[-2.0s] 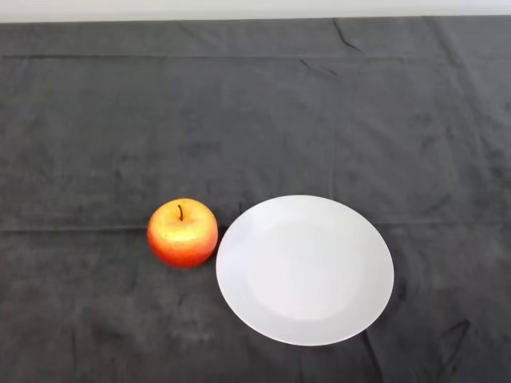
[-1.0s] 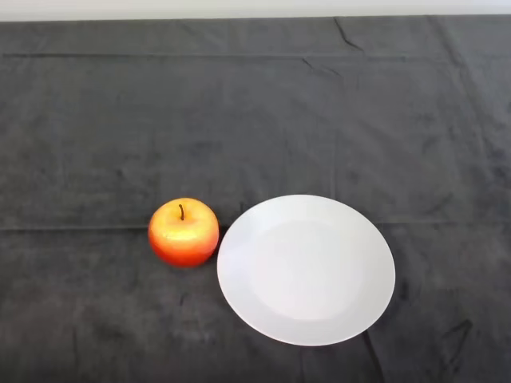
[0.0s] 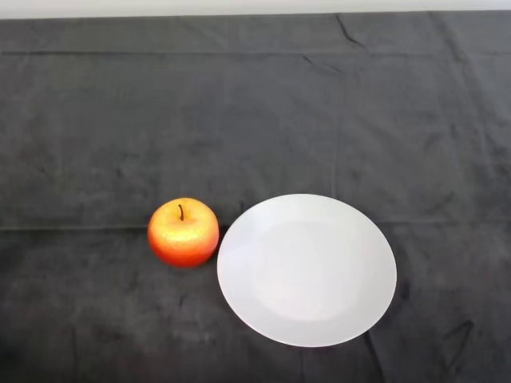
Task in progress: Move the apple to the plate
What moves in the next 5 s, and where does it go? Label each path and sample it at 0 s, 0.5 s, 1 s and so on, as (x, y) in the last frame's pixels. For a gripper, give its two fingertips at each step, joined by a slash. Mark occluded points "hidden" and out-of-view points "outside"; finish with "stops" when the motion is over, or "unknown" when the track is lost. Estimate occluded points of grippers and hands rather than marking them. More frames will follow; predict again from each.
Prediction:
red and yellow apple: (182, 233) (182, 233) (182, 233) (182, 233) (186, 235) (184, 235) (179, 248) (162, 238) (164, 212) (215, 234) (254, 253)
black robot gripper: outside (81, 229)/(0, 116) (143, 243)/(16, 104) (197, 282)/(115, 119) (219, 302)/(166, 129) (213, 314)/(171, 143) (219, 285)/(216, 204) (202, 274)/(199, 195) (212, 251)/(202, 164) (255, 277)/(255, 189) (291, 301)/(303, 211)

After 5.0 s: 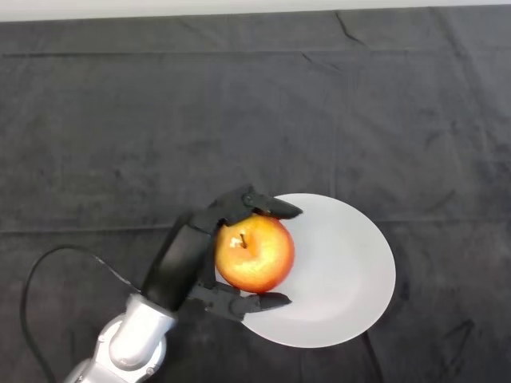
red and yellow apple: (254, 253) (268, 264) (271, 251) (269, 251) (271, 251) stops
black robot gripper: (291, 301)/(303, 211) (301, 310)/(318, 227) (299, 313)/(290, 160) (284, 309)/(269, 148) (238, 288)/(204, 113) (179, 264)/(106, 84) (96, 244)/(0, 84) (28, 232)/(0, 104) outside outside outside

